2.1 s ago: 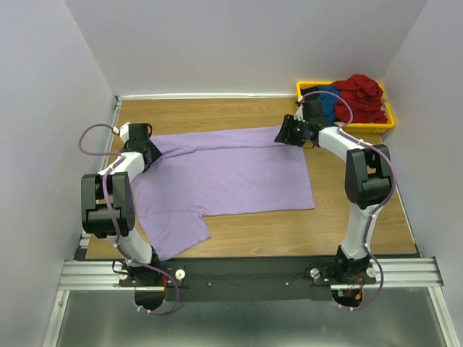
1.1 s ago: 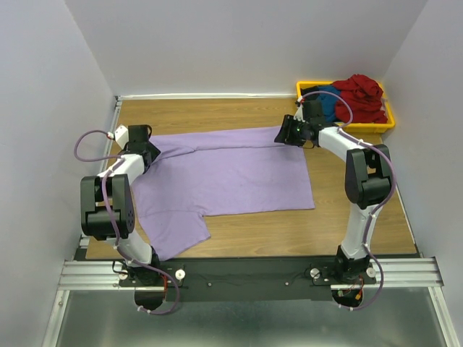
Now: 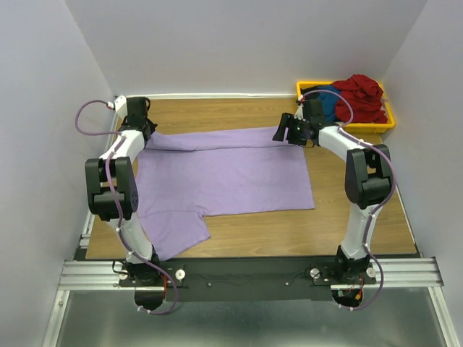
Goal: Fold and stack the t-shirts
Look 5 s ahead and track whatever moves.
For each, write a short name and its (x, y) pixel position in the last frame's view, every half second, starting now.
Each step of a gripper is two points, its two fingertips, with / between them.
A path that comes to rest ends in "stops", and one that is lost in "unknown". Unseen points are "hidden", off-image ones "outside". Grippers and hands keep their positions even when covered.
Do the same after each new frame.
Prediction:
robot's left gripper: (147, 129)/(147, 129) (153, 115)/(153, 115) (156, 121)/(165, 113) (154, 129)/(162, 122) (152, 138)/(160, 131) (155, 141)/(162, 134) (158, 139)/(163, 134) (158, 134)/(163, 130) (162, 133)/(162, 133) (161, 138)/(164, 135) (162, 139)/(165, 137)
robot's right gripper: (273, 139)/(287, 142) (274, 140)/(288, 143) (274, 142)/(289, 145) (275, 146)/(290, 149) (275, 147)/(290, 150) stops

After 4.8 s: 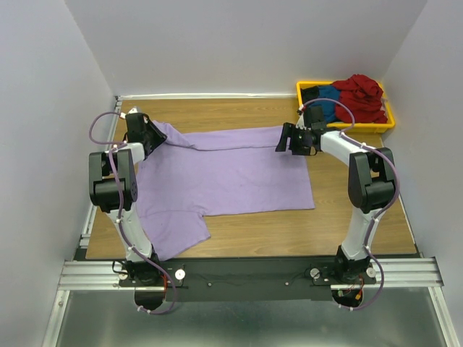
robot's left gripper: (161, 139)/(165, 136) (165, 138)/(166, 137) (165, 137)/(165, 137) (164, 138)/(164, 138) (165, 148)/(165, 148) (175, 166)/(175, 166) (170, 173)/(175, 165) (154, 168)/(157, 164) (151, 174)/(155, 170) (154, 171)/(155, 169) (154, 167)/(154, 167)
robot's right gripper: (276, 150)/(291, 153) (277, 151)/(291, 154) (277, 151)/(291, 154) (277, 152)/(291, 155) (275, 154)/(289, 158) (273, 157)/(286, 160) (270, 158)/(283, 161) (257, 148)/(267, 150) (244, 154)/(253, 156) stops

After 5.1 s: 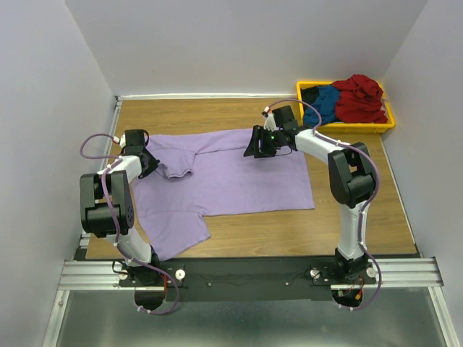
robot's left gripper: (154, 167)/(154, 167) (148, 169)/(148, 169) (139, 166)/(139, 166) (145, 178)/(149, 175) (149, 177)/(153, 174) (153, 176)/(153, 176) (147, 168)/(147, 168) (145, 177)/(145, 177) (138, 178)/(145, 174) (137, 134)/(138, 133) (141, 132)/(141, 132)
robot's right gripper: (244, 155)/(253, 157) (245, 158)/(254, 159) (245, 158)/(254, 159) (245, 159)/(254, 161) (247, 164)/(256, 166) (247, 165)/(256, 166) (247, 165)/(256, 167) (248, 165)/(258, 166) (252, 162)/(262, 163) (271, 129)/(282, 131) (274, 127)/(283, 128)

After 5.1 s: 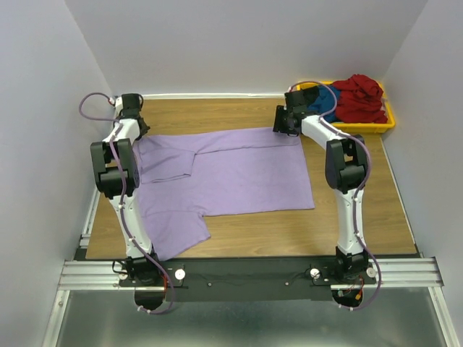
lavender t-shirt: (213, 181) (213, 181) (213, 181) (213, 180) (210, 176) (208, 171) (208, 170) (208, 169) (208, 169) (209, 165) (210, 156)
robot's left gripper: (138, 135)/(138, 135) (130, 142)/(133, 140) (132, 135)/(137, 132) (137, 140)/(138, 140) (131, 130)/(131, 130) (131, 130)/(131, 130) (115, 113)/(126, 104) (116, 149)/(128, 139) (135, 177)/(141, 172) (141, 170)/(147, 166) (138, 170)/(144, 165)
robot's right gripper: (274, 130)/(284, 131) (277, 130)/(287, 132) (276, 130)/(286, 132) (275, 130)/(285, 132) (274, 127)/(284, 129) (274, 118)/(285, 119) (279, 111)/(293, 113) (278, 155)/(291, 156) (275, 172)/(288, 172) (276, 162)/(289, 162) (278, 159)/(291, 159)

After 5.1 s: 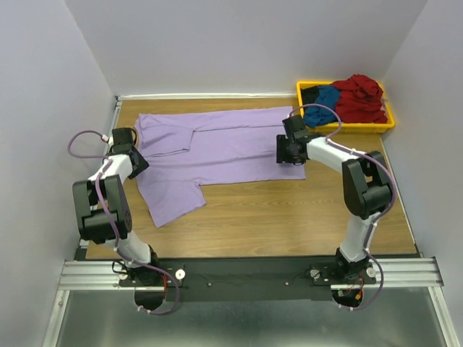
lavender t-shirt: (211, 155) (211, 155) (209, 156) (209, 156) (209, 157) (209, 156) (209, 152) (210, 147) stops
robot's left gripper: (137, 173)/(143, 168) (134, 189)/(141, 184) (137, 184)/(137, 184) (137, 184)/(137, 184) (137, 184)/(137, 184) (135, 185)/(135, 185) (132, 164)/(132, 164) (134, 148)/(134, 148) (137, 151)/(137, 151) (136, 150)/(138, 149) (128, 155)/(136, 149)
robot's right gripper: (279, 161)/(293, 162) (284, 173)/(298, 174) (295, 175)/(309, 177) (297, 177)/(308, 180) (301, 182)/(307, 184) (306, 187)/(306, 187) (303, 159)/(303, 159) (302, 149)/(302, 149) (301, 145)/(301, 145) (300, 145)/(301, 145) (297, 146)/(300, 147)

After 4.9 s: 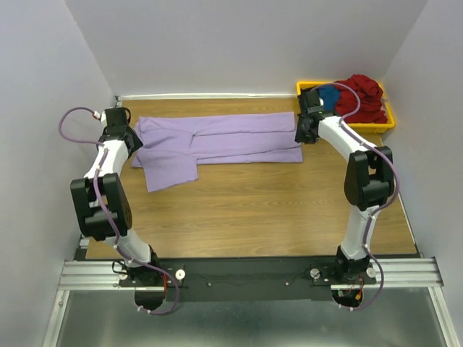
robot's left gripper: (129, 151)/(136, 146) (138, 164)/(139, 163) (134, 160)/(134, 160) (133, 162)/(133, 162) (126, 169)/(135, 162) (147, 190)/(156, 184) (153, 180)/(153, 180) (153, 130)/(153, 130) (159, 117)/(159, 117) (161, 115)/(161, 115) (156, 112)/(156, 112)
robot's right gripper: (299, 142)/(304, 143) (289, 155)/(290, 156) (291, 153)/(293, 153) (296, 155)/(297, 155) (297, 155)/(305, 158) (290, 158)/(304, 161) (289, 163)/(303, 166) (286, 158)/(299, 161) (283, 153)/(296, 156) (281, 147)/(293, 150) (280, 146)/(286, 148)

